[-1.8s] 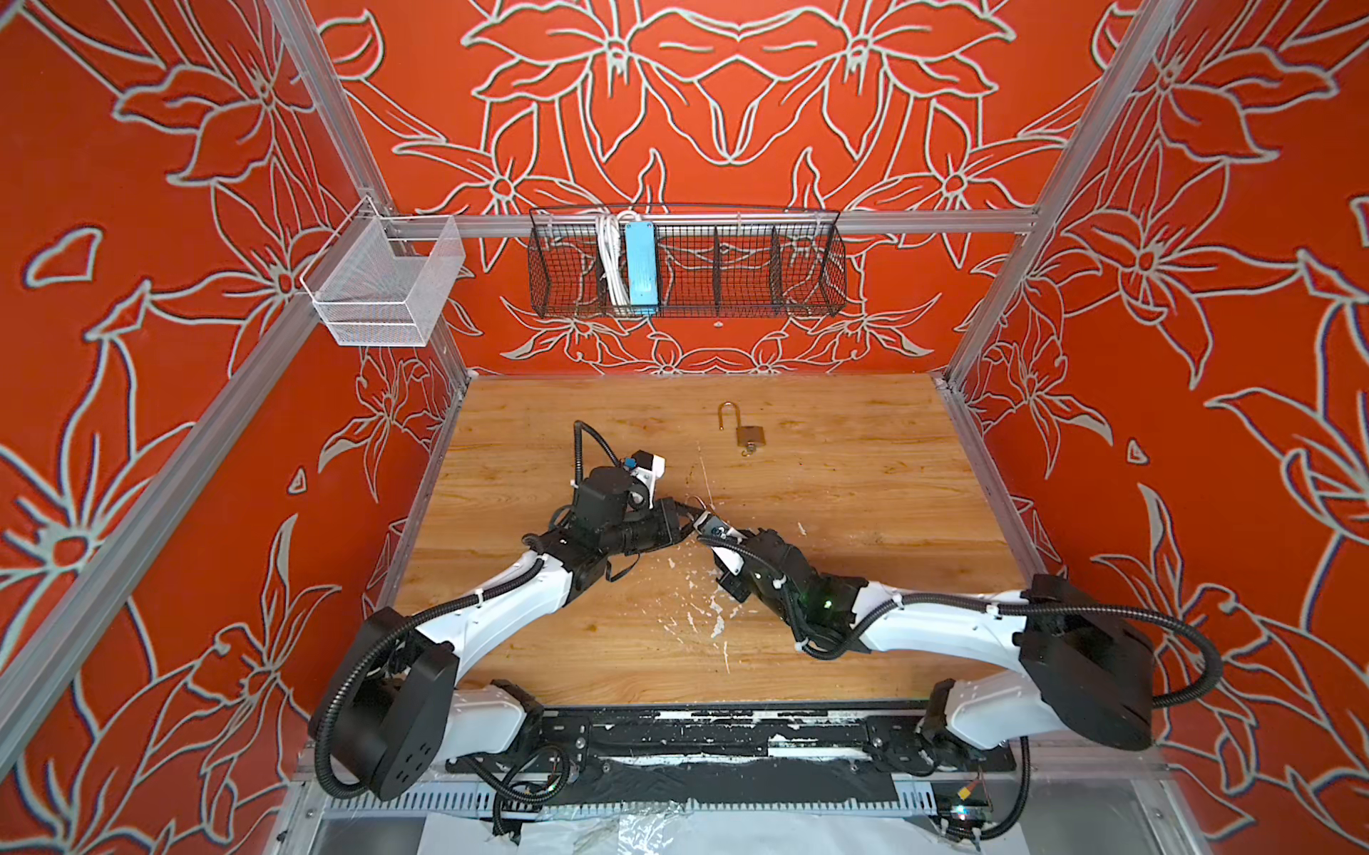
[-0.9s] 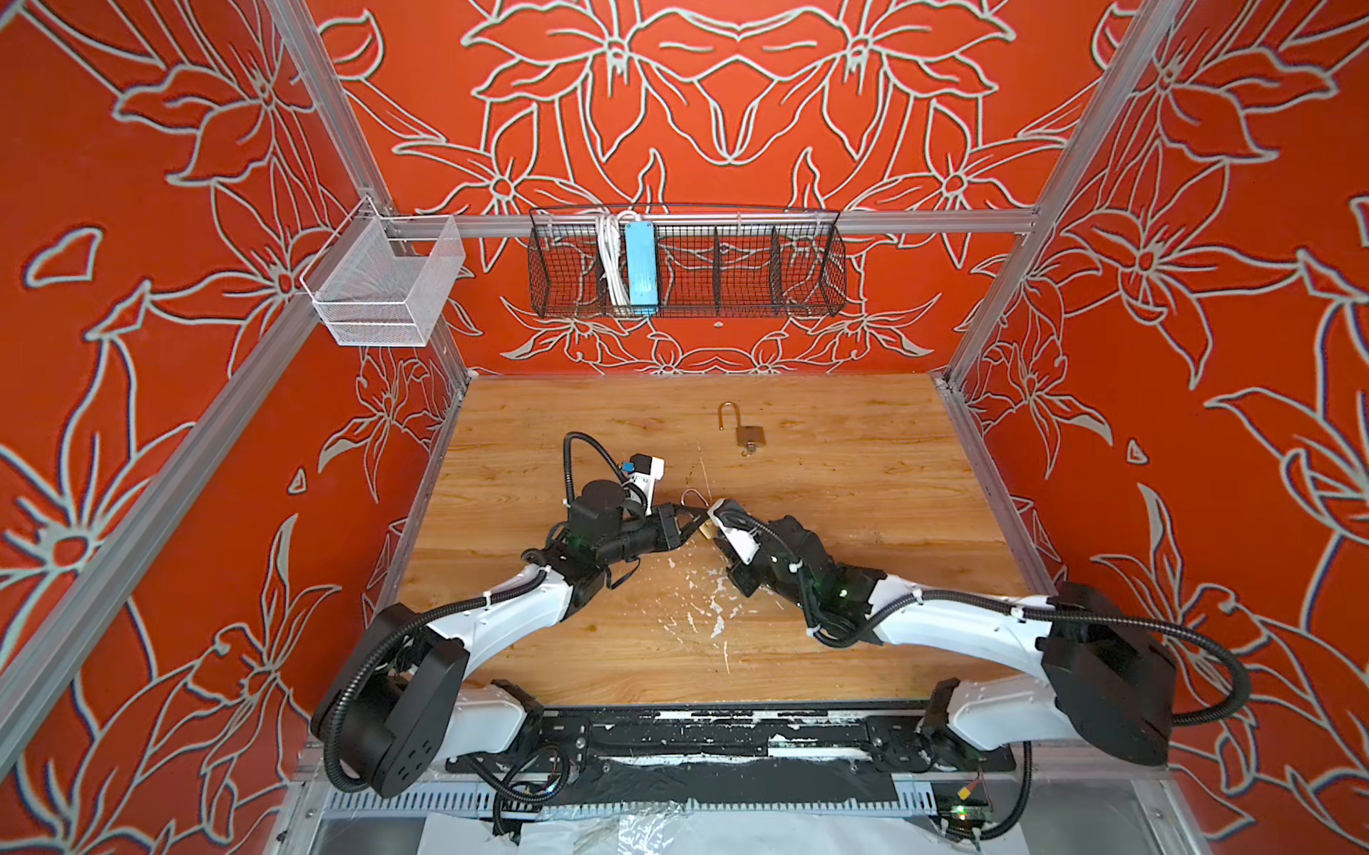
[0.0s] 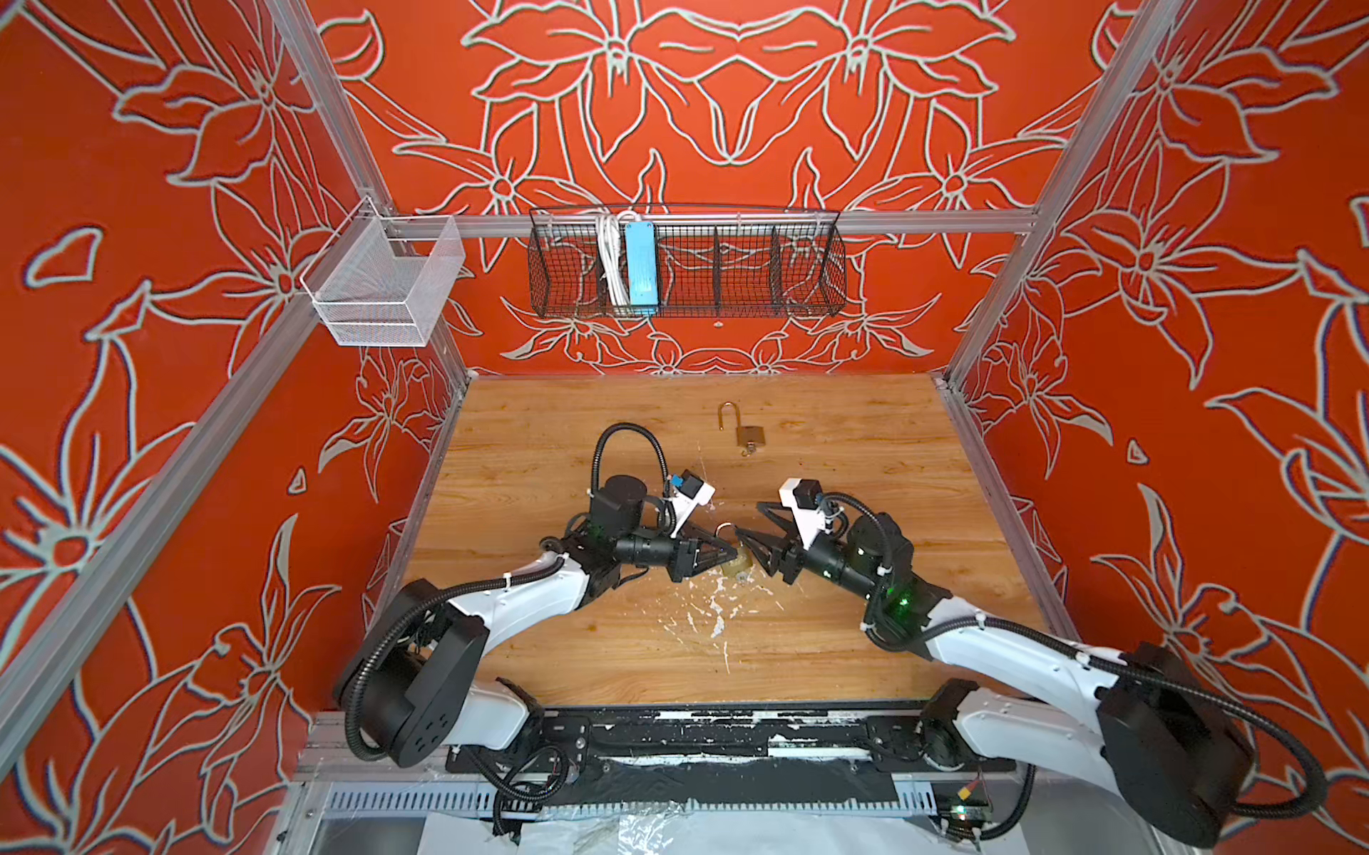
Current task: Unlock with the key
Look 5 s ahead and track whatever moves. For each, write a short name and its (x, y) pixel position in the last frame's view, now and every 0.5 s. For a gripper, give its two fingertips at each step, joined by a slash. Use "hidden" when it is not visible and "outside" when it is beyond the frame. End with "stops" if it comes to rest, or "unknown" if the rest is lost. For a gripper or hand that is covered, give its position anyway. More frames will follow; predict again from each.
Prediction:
brass padlock with key: (732, 554) (736, 558) (739, 555) (749, 546) (755, 542) (761, 537) (762, 542) (751, 549) (755, 545) (754, 540) (732, 536)
robot's left gripper: (731, 550)/(734, 554) (734, 557)/(737, 561) (735, 549)/(741, 559) (743, 552)/(753, 567) (718, 530)/(737, 540) (713, 523)/(733, 532) (732, 545)/(747, 565) (744, 548)/(757, 570) (755, 554)/(758, 559) (755, 541)/(760, 546) (724, 540)/(729, 544)
robot's right gripper: (737, 531)/(756, 507) (728, 539)/(732, 532) (733, 532)/(734, 529) (749, 528)/(751, 526) (752, 525)/(754, 523) (760, 520)/(762, 518) (759, 523)/(761, 521) (750, 531)/(751, 529) (756, 525)/(758, 523) (761, 519)/(768, 513) (776, 504)/(798, 493)

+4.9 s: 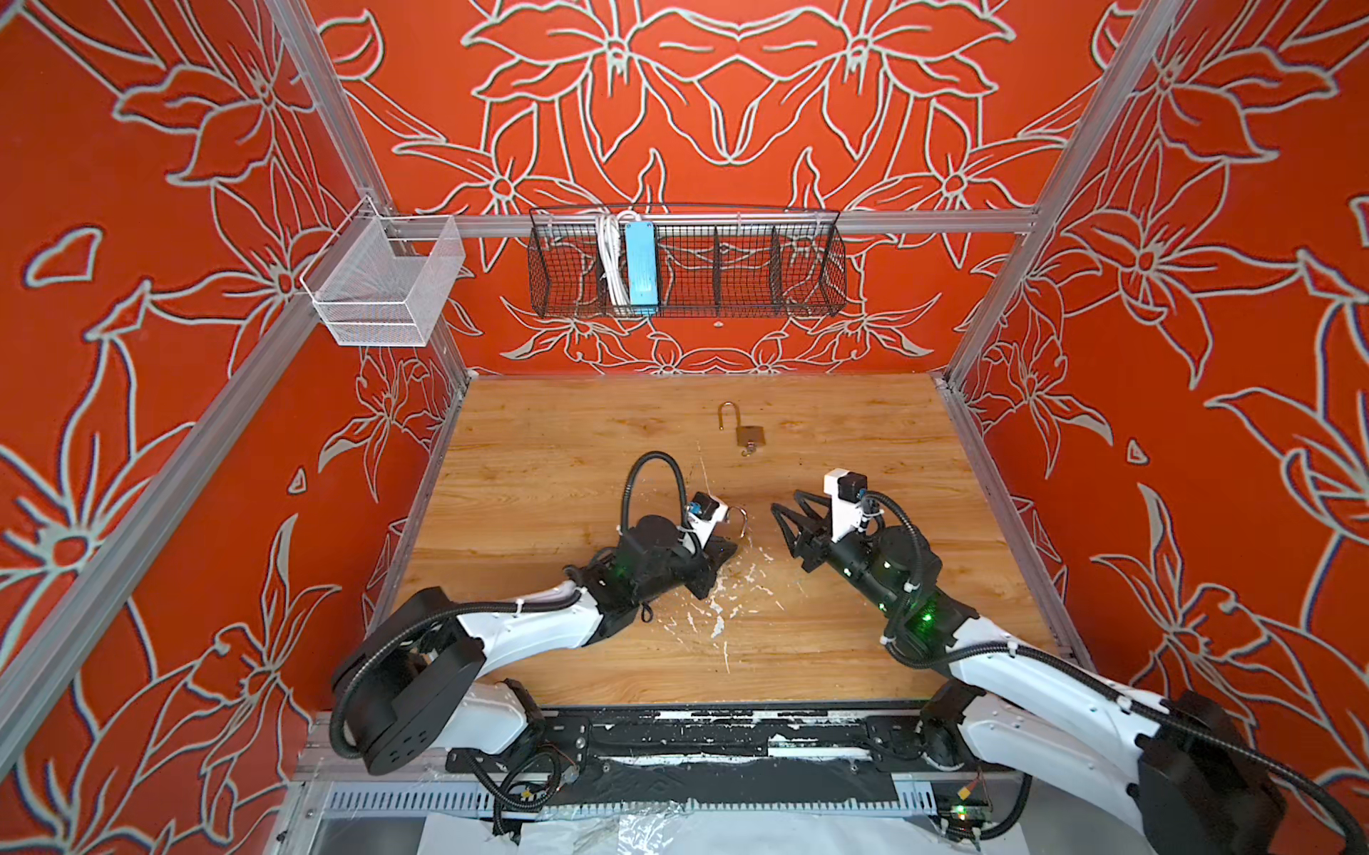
brass padlock with key: (732, 534) (738, 548) (743, 557) (744, 559) (744, 550) (737, 537) (710, 506) (689, 462) (673, 451) stops
robot's left gripper: (728, 542)/(733, 546) (729, 558)/(731, 563) (730, 557)/(731, 563) (733, 565)/(735, 570) (733, 559)/(735, 565) (724, 541)/(727, 547) (700, 519)/(705, 523) (684, 457)/(689, 456) (664, 452)/(669, 449) (633, 465)/(666, 452) (542, 501)/(596, 493)
robot's right gripper: (774, 505)/(795, 494) (757, 520)/(773, 504) (742, 536)/(750, 518) (741, 536)/(746, 522) (744, 525)/(745, 522) (755, 514)/(756, 513) (772, 512)/(790, 500) (793, 503)/(820, 494) (791, 507)/(817, 497) (788, 507)/(822, 496) (861, 488)/(918, 497)

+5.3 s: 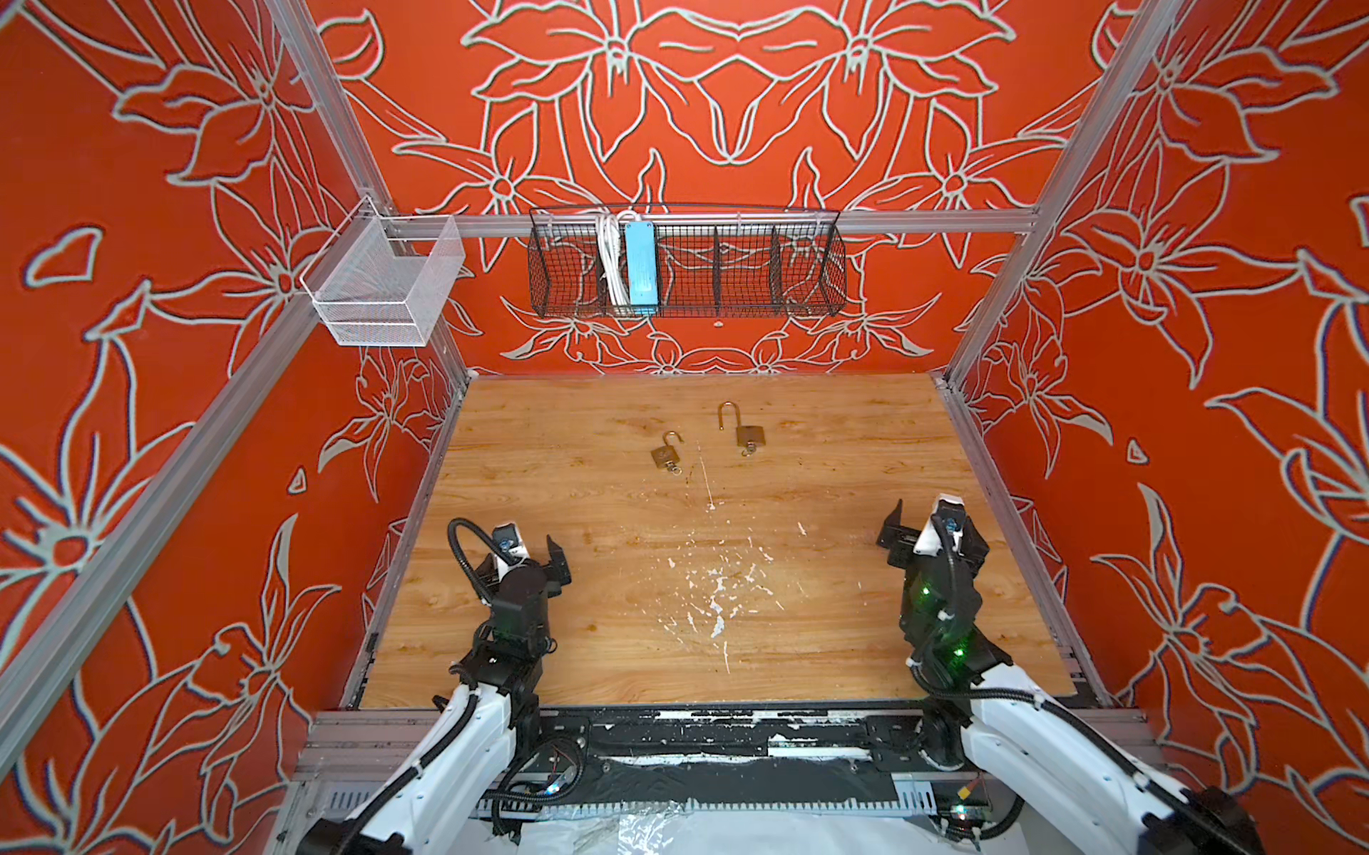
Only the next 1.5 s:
robot's left gripper: (493, 554)/(547, 538) (516, 509)/(567, 500) stops
robot's right gripper: (903, 502)/(965, 519) (896, 516)/(953, 527) (862, 497)/(914, 497) (860, 501)/(911, 500)

